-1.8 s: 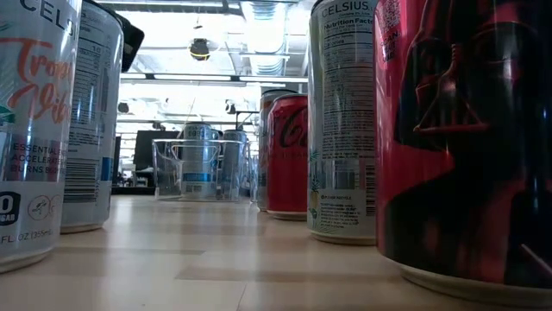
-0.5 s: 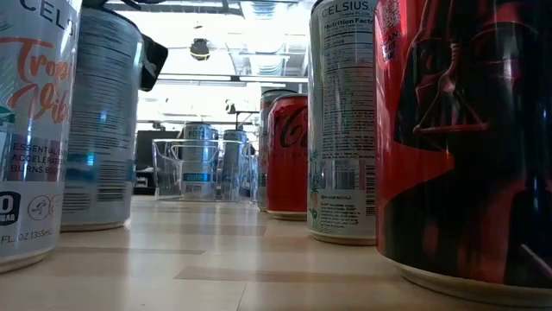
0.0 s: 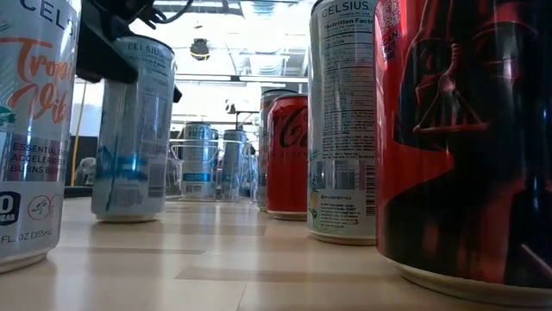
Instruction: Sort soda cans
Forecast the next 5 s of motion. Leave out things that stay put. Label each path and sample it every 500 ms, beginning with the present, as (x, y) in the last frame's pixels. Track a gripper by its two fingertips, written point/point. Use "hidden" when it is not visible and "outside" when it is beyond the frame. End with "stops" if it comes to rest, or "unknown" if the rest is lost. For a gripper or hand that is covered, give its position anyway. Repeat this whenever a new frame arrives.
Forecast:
white and blue Celsius can: (135, 129) (175, 62) (211, 63) (223, 101) (229, 158) (230, 160) (230, 161) (228, 161) (227, 161) (225, 162) (223, 162)
robot's left gripper: (176, 91)/(137, 72) (197, 37)/(186, 20) (215, 46)/(224, 39) (226, 89)/(238, 86) (233, 127)/(245, 126) (233, 132)/(245, 132) (232, 136)/(244, 135) (232, 126)/(243, 126) (233, 127)/(244, 128) (234, 126)/(244, 127) (231, 97)/(243, 98)

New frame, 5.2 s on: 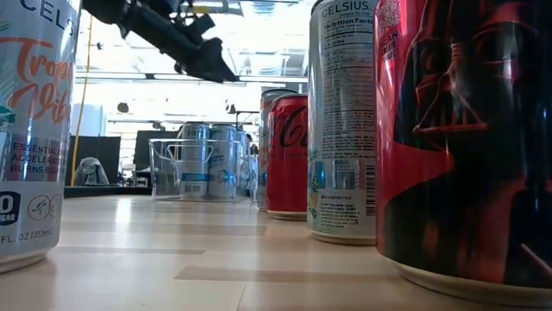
robot's left gripper: (224, 81)/(235, 80) (208, 74)/(216, 70) (214, 73)/(217, 63) (212, 77)/(213, 65) (211, 79)/(213, 65) (211, 80)/(213, 65) (211, 80)/(213, 65) (224, 86)/(226, 72) (239, 116)/(243, 109) (261, 119)/(262, 110) (263, 121)/(263, 111)
robot's right gripper: (377, 100)/(378, 128) (390, 64)/(376, 95) (378, 21)/(364, 57) (374, 37)/(372, 67) (392, 80)/(396, 106) (387, 106)/(395, 124) (400, 87)/(403, 110) (345, 47)/(350, 76) (285, 90)/(298, 111) (277, 105)/(287, 125) (274, 118)/(285, 133)

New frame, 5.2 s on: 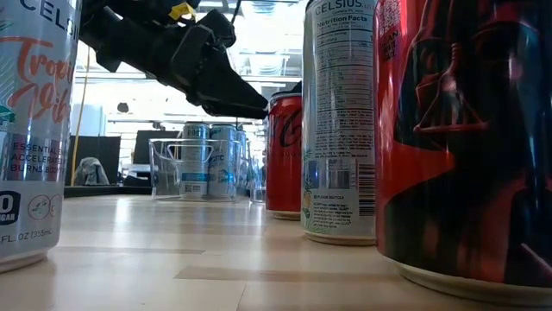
robot's left gripper: (265, 116)/(266, 106) (263, 120)/(264, 111) (262, 120)/(266, 112) (263, 118)/(267, 109) (259, 125)/(263, 118) (257, 128)/(261, 121) (238, 97)/(240, 85) (176, 67)/(161, 42) (145, 104)/(123, 78) (76, 74)/outside (70, 110)/outside
robot's right gripper: (280, 121)/(287, 131) (296, 73)/(302, 89) (339, 39)/(344, 54) (339, 117)/(351, 123) (332, 149)/(345, 153) (333, 145)/(350, 150) (337, 117)/(355, 125) (348, 80)/(362, 95) (359, 40)/(370, 63) (360, 34)/(372, 62) (364, 30)/(375, 61)

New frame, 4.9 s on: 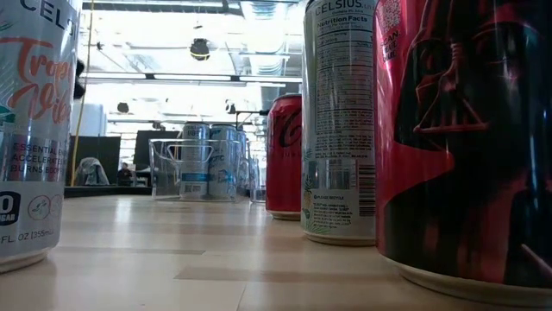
white and orange Celsius can: (22, 123) (22, 123) (30, 124) (101, 118) (165, 106) (200, 67) (223, 49) (231, 56) (248, 51) (258, 47) (259, 44)
robot's left gripper: (79, 91)/outside (36, 120)/outside (51, 154)/outside (132, 141)/outside (230, 152)/(186, 135) (247, 83)/(231, 61) (250, 78)/(243, 60) (252, 81)/(248, 64) (264, 80)/(265, 60) (275, 73)/(278, 54) (276, 76)/(280, 57)
robot's right gripper: (362, 32)/(374, 62) (367, 24)/(378, 60) (372, 17)/(382, 55) (377, 17)/(386, 56) (379, 18)/(386, 55) outside/(338, 36) outside/(268, 15) outside/(255, 23) outside/(255, 43) (249, 10)/(252, 42) (246, 16)/(251, 44)

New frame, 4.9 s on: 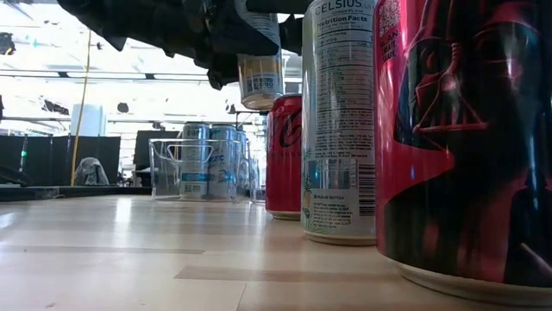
white and orange Celsius can: (260, 47) (258, 36) (256, 25) (258, 23) (260, 26) hidden hidden hidden hidden hidden hidden
robot's left gripper: (277, 75)/(280, 55) (267, 60)/(271, 39) (260, 63)/(260, 42) (261, 47)/(260, 22) (241, 57)/(238, 34) (234, 39)/(230, 11) (233, 40)/(232, 13) (234, 40)/(235, 15) (231, 49)/(236, 26) (230, 50)/(236, 26) (232, 44)/(234, 19)
robot's right gripper: (246, 16)/(251, 45) outside/(254, 27) outside/(257, 20) outside/(257, 10) outside/(268, 15) (341, 34)/(349, 51) (382, 108)/(396, 118) (378, 131)/(393, 140) (376, 148)/(392, 155) (365, 155)/(380, 160) (362, 153)/(379, 158)

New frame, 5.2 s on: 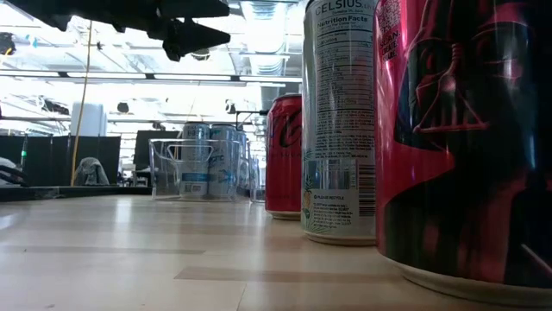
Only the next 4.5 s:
robot's left gripper: (231, 38)/(231, 14) (225, 15)/outside (225, 9)/outside (260, 85)/(246, 64) (291, 95)/(284, 74) (291, 86)/(279, 63) (295, 81)/(287, 57) (300, 66)/(296, 40) (300, 72)/(299, 47) (298, 59)/(296, 33)
robot's right gripper: (361, 149)/(379, 155) (360, 138)/(378, 142) (358, 78)/(372, 87) (386, 13)/(370, 52) (428, 24)/(388, 72) (401, 28)/(356, 81) (369, 46)/(323, 99) (342, 32)/(302, 91) (335, 45)/(306, 93) (338, 47)/(309, 89)

